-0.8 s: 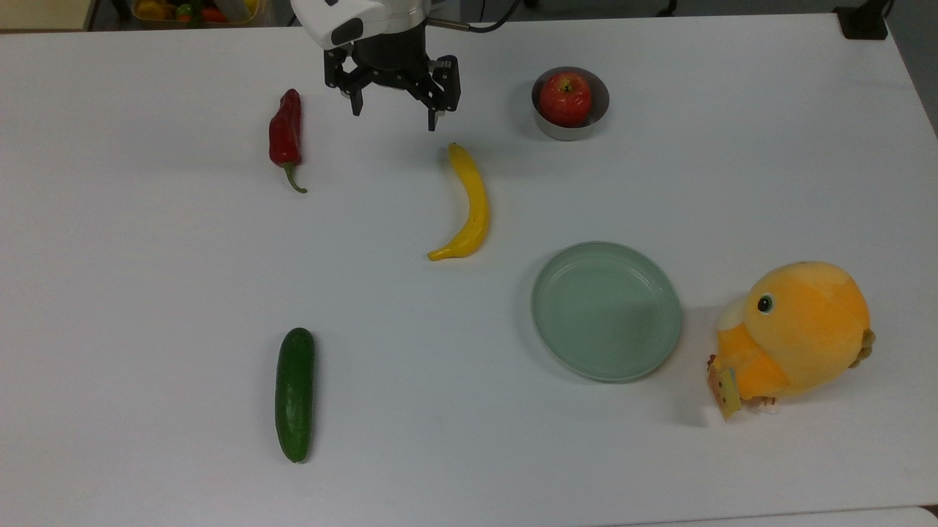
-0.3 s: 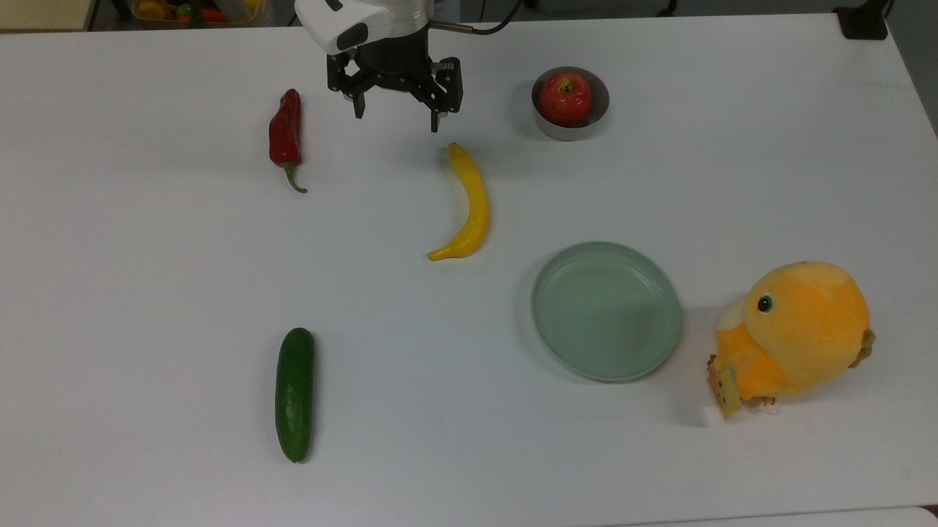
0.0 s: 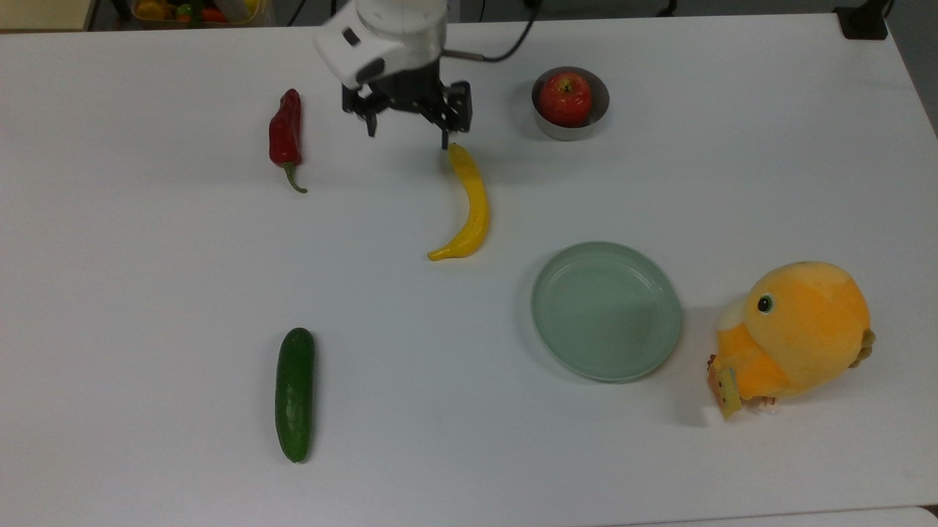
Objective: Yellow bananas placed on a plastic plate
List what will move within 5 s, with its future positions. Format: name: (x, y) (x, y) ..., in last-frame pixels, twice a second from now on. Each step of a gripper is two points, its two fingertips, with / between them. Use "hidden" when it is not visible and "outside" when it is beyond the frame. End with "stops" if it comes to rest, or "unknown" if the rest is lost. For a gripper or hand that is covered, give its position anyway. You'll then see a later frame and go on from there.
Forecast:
yellow banana: (472, 208) (472, 208) (472, 208) (478, 209) (481, 217) (540, 238) (584, 262) (596, 293) (598, 310) stops
gripper: (374, 129)/(441, 141) (435, 172)/(498, 180) (453, 193)/(512, 200) (478, 204)/(496, 205) (477, 212)/(495, 214) (504, 228)/(524, 231) (593, 266)/(614, 270) (596, 287)/(625, 294) (579, 276)/(647, 293) (527, 223)/(595, 235) (470, 137)/(534, 136)

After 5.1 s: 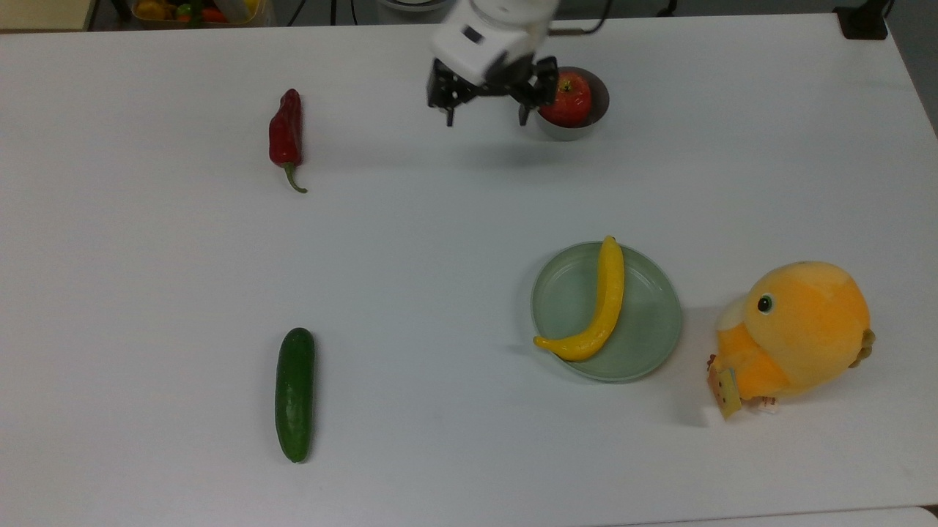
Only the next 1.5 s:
gripper: (453, 121)/(520, 120) (372, 86)/(445, 93) (389, 109)/(459, 116) (379, 114)/(450, 122)

